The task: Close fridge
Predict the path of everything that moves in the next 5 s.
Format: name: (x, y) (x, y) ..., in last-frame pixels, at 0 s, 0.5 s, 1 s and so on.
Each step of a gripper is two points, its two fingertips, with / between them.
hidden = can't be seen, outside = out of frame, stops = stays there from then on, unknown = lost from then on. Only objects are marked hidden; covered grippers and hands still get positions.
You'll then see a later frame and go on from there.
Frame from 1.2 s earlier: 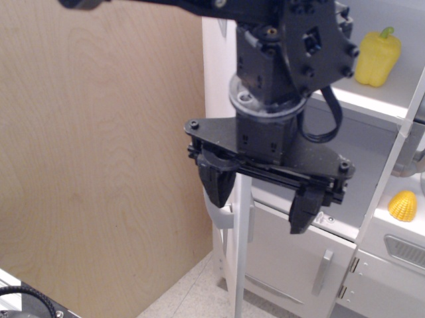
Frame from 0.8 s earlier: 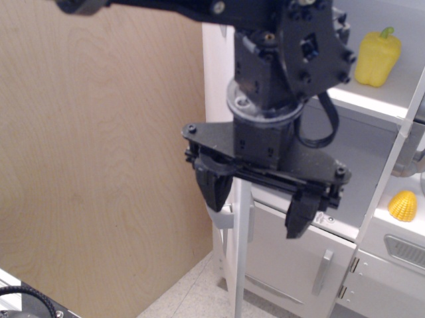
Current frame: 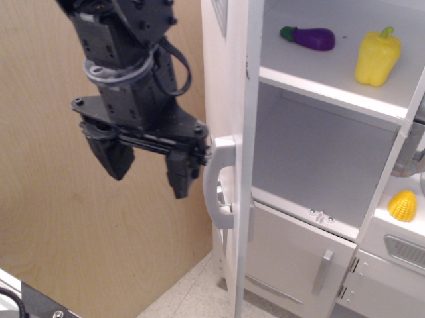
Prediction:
white fridge door with dispenser: (228, 129) (230, 129) (247, 128) (271, 124) (290, 118) (301, 113) (305, 110) (308, 107) (309, 105) stops
black two-finger gripper: (119, 180)/(180, 198) (131, 143)/(188, 154) (171, 123)/(229, 134) (209, 106)/(267, 116) (234, 91)/(291, 98) (249, 79)/(305, 83) (255, 72)/(311, 74) (261, 66)/(316, 67) (264, 62)/(319, 62) (259, 70)/(314, 71) (248, 82)/(305, 84)

